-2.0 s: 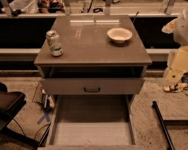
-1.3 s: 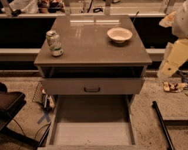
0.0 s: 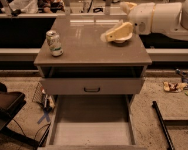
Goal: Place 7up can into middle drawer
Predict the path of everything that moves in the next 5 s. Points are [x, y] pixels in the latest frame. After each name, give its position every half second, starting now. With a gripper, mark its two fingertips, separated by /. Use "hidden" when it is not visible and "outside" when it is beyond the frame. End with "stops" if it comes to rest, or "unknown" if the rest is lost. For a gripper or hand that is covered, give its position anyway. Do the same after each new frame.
robot gripper: [103, 38]/[121, 5] [100, 38]/[119, 3] [84, 42]/[101, 8] [64, 47]/[80, 17] [54, 52]/[70, 25] [48, 54]/[63, 32] [45, 51]/[60, 34] [43, 46]/[55, 35] [43, 43]/[51, 37] [43, 43]/[50, 37] [44, 41]/[51, 35]

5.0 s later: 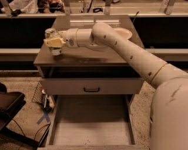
7up can: [53, 42] [53, 42] [49, 54] [68, 67] [87, 80] [99, 90] [95, 97] [87, 111] [81, 117] [76, 121] [71, 123]
robot gripper: [44, 41]/[51, 35] [42, 42]/[51, 34] [35, 56]/[46, 44] [55, 68]/[65, 57] [76, 81]/[85, 69] [88, 91]/[98, 80] [85, 98]/[94, 87] [78, 113]/[85, 101] [73, 120]/[79, 108] [69, 124]/[74, 113] [65, 127]/[70, 115]

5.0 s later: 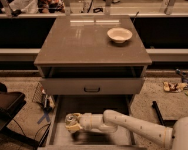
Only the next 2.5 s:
7up can: [71, 123] [70, 125] [69, 125] [68, 126] [68, 126] [69, 127]
robot gripper: [65, 127]/[70, 115] [64, 128]/[68, 116] [63, 129]/[67, 117] [62, 129]/[67, 118] [62, 129]/[66, 118] [62, 136]/[67, 115]

